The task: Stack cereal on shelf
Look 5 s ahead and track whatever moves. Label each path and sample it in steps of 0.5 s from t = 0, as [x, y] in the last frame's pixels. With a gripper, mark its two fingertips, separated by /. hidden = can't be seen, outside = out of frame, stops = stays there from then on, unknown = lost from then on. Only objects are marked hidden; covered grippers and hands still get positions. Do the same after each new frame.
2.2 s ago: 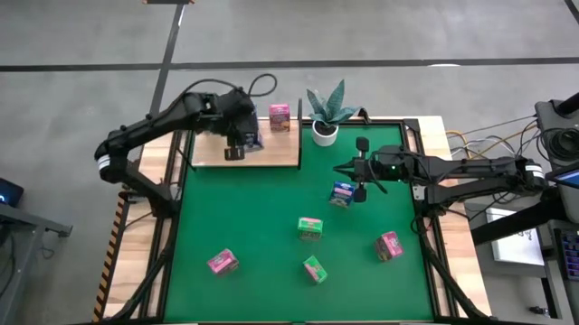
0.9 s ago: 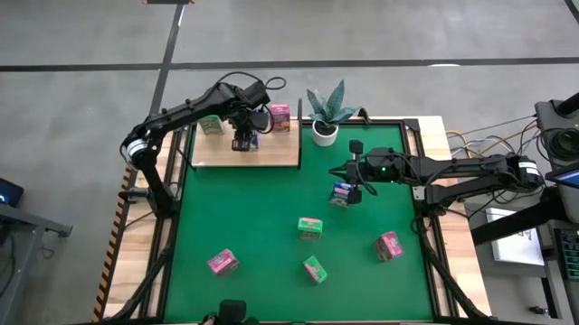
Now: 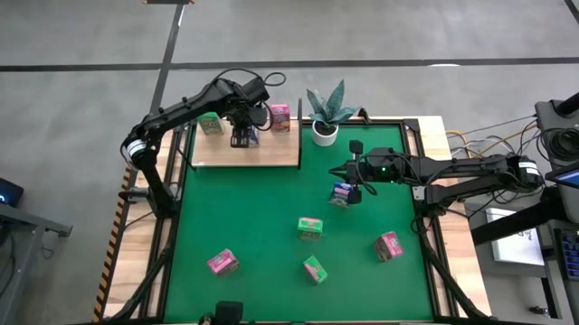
robot's left gripper: [247, 122]/[246, 132] [247, 125]/[246, 134] [246, 124]/[246, 135] [250, 123]/[251, 130] [249, 132]/[249, 132] [247, 130]/[247, 130] [257, 131]/[257, 131] [258, 130]/[258, 130] [246, 123]/[246, 123] [223, 122]/[223, 122] [225, 129]/[225, 129]

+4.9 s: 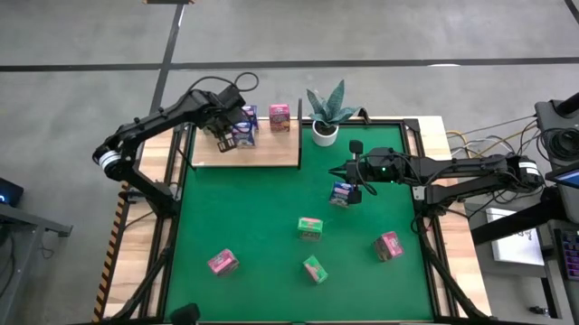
robot's left gripper: [224, 129]/[224, 129] [229, 129]/[229, 129] [230, 130]/[230, 130] [231, 127]/[231, 127] [232, 125]/[232, 125] [233, 125]/[233, 125] [233, 126]/[233, 126] [238, 128]/[238, 128] [264, 161]/[264, 161] [263, 168]/[263, 168] [263, 169]/[263, 169]
robot's right gripper: [328, 172]/[328, 172] [328, 172]/[328, 172] [328, 172]/[328, 172] [328, 172]/[328, 172] [328, 172]/[328, 172] [328, 172]/[328, 172] [328, 172]/[328, 172] [327, 171]/[327, 171] [323, 188]/[323, 188] [316, 217]/[316, 217] [314, 229]/[314, 229]

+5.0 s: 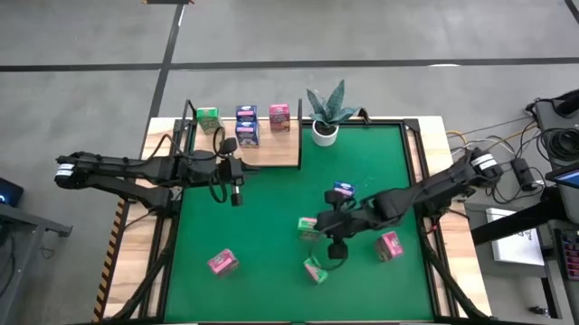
green cereal box: [310, 228] [310, 228] [310, 229] [310, 229] [304, 225] [284, 204] [258, 175] [240, 159] [236, 153] stops
robot's left gripper: [263, 169]/[263, 169] [263, 169]/[263, 169] [263, 168]/[263, 168] [259, 161]/[259, 161] [250, 158]/[250, 158] [244, 155]/[244, 155] [233, 153]/[233, 153] [224, 152]/[224, 152] stops
robot's right gripper: [314, 229]/[314, 229] [313, 229]/[313, 223] [314, 237]/[316, 219] [314, 235]/[315, 224] [310, 231]/[311, 223] [290, 206]/[291, 197] [262, 173]/[263, 165] [239, 158]/[240, 150] [237, 152]/[238, 145] [242, 154]/[243, 144] [244, 154]/[245, 140]

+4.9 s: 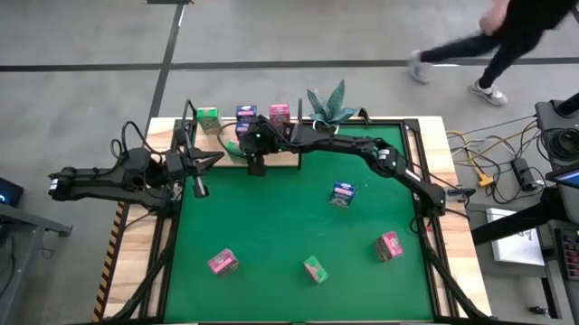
green cereal box: [237, 152] [240, 151] [240, 151] [240, 151] [241, 152] [241, 152] [241, 153] [241, 154] [238, 153] [229, 147] [223, 145]
robot's left gripper: [225, 153]/[225, 153] [230, 154]/[230, 154] [247, 151]/[247, 151] [244, 148]/[244, 149] [242, 140]/[241, 152] [243, 138]/[242, 151] [246, 139]/[244, 151] [247, 142]/[245, 152] [242, 145]/[241, 154] [229, 137]/[228, 147] [219, 136]/[218, 145]
robot's right gripper: [242, 155]/[243, 142] [260, 157]/[260, 145] [282, 165]/[281, 155] [300, 169]/[299, 159] [310, 171]/[309, 161] stops

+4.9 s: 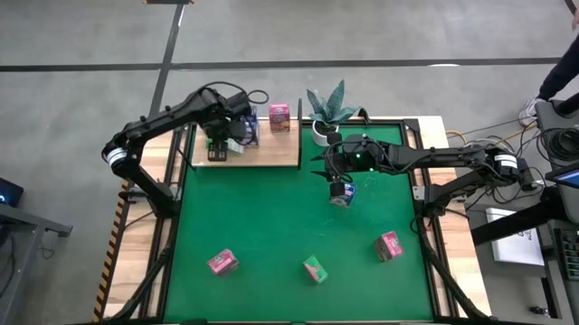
green cereal box: [224, 145] [214, 144] [211, 137] [211, 134] stops
robot's left gripper: [221, 137]/[221, 146] [211, 136]/[211, 144] [210, 128]/[210, 136] [211, 127]/[211, 136] [212, 126]/[212, 136] [212, 124]/[212, 138] [214, 120]/[214, 133] [222, 115]/[222, 124] [224, 120]/[224, 120] [223, 126]/[223, 126] [220, 123]/[220, 123]

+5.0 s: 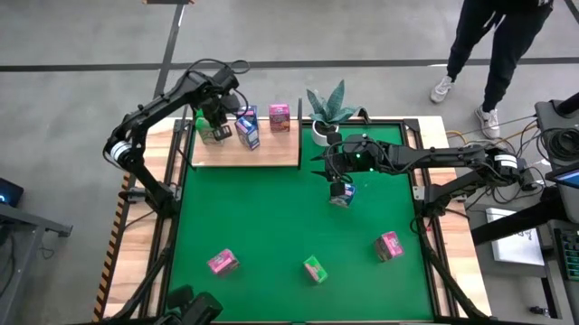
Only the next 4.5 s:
robot's left gripper: [220, 123]/[220, 123] [219, 122]/[219, 122] [237, 135]/[237, 135] [245, 142]/[245, 142] [251, 137]/[251, 137] [252, 133]/[252, 133] [262, 127]/[262, 127] [245, 126]/[245, 126] [224, 115]/[224, 115] [225, 119]/[225, 119]

